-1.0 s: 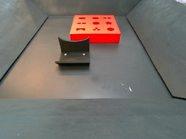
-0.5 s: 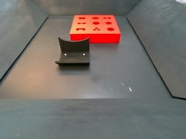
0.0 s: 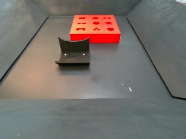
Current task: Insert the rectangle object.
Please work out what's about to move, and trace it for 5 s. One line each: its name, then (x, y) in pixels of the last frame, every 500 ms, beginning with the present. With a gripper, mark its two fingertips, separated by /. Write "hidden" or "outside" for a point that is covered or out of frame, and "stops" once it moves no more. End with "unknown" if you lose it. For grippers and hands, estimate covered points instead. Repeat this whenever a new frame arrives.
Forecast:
purple rectangular peg: (87, 0) (85, 1) (87, 3) (87, 3) (84, 5) (83, 6) (83, 6) (82, 5) (81, 6) (82, 8) (81, 9)
robot gripper: outside outside outside outside outside outside outside outside (81, 1)/(81, 0) (81, 3)/(82, 1) (80, 5)/(81, 3)

